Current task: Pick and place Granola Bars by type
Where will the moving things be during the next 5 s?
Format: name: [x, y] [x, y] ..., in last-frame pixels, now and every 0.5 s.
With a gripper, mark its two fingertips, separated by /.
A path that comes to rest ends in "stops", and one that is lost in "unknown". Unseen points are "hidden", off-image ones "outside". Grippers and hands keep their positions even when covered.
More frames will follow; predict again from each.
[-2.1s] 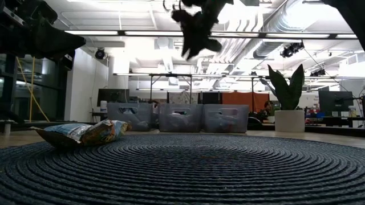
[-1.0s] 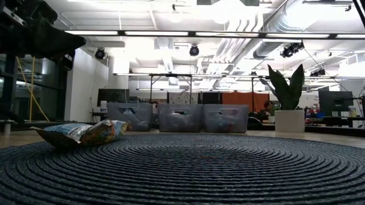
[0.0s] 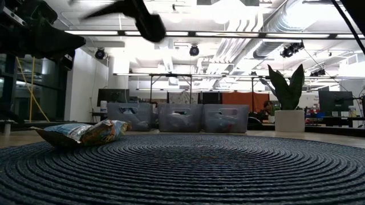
orange granola bar: [105, 132] [105, 132] [105, 132] [105, 132] [104, 132] [104, 132] [104, 132] [107, 128] [110, 96] [112, 37] hidden
right gripper: [68, 0]/[82, 19] [95, 68]/[112, 83] [97, 102]/[127, 118] [97, 114]/[131, 130] [90, 121]/[125, 136] [92, 126]/[122, 139] [101, 129]/[121, 139] [104, 124]/[119, 133] [107, 92]/[118, 99] [110, 32]/[117, 46] outside

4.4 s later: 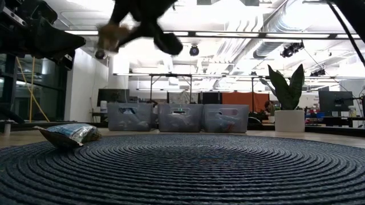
orange granola bar: [112, 37] hidden hidden hidden [177, 31] [182, 72] [181, 95] [179, 104] [179, 108] [179, 112] [179, 113]
right gripper: [110, 32]/[117, 46] outside outside outside [176, 26]/[180, 28] [181, 67]/[185, 69] [177, 91]/[182, 93] [173, 97]/[179, 100] [169, 95]/[177, 99] [166, 92]/[175, 99] [163, 40]/[169, 51]

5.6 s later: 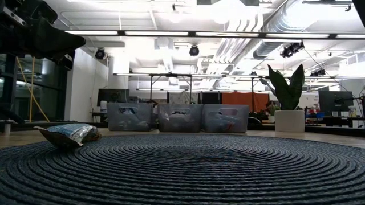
right gripper: outside outside outside outside outside [67, 43]/[93, 69] [90, 82]/[116, 101] [82, 99]/[110, 116] [75, 114]/[103, 130] [74, 121]/[97, 136] [73, 129]/[91, 141]

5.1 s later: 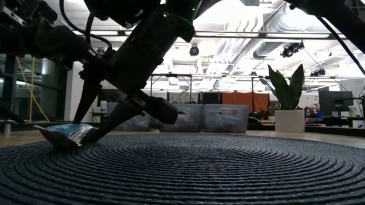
blue granola bar: [68, 136] [70, 132] [70, 113] [76, 23] hidden hidden hidden [181, 42] [179, 82] [177, 101] [175, 109]
right gripper: [73, 130]/[90, 142] [77, 128]/[88, 139] [82, 108]/[90, 120] [87, 24]/[90, 40] outside outside outside [183, 40]/[186, 41] [178, 79]/[182, 81] [175, 97]/[181, 99] [174, 104]/[181, 107]

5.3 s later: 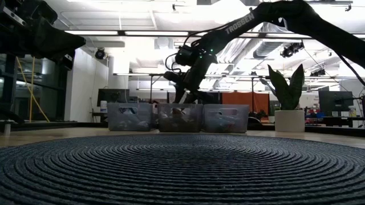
right gripper: [173, 108]/[181, 111] [170, 80]/[177, 86] [182, 40]/[186, 44] outside outside outside outside outside [293, 0]/[294, 3] [290, 5]/[291, 8] [282, 31]/[282, 34]

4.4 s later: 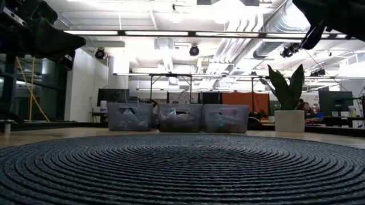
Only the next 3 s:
right gripper: [292, 0]/[293, 3] [282, 26]/[282, 28] [281, 54]/[281, 58] stops

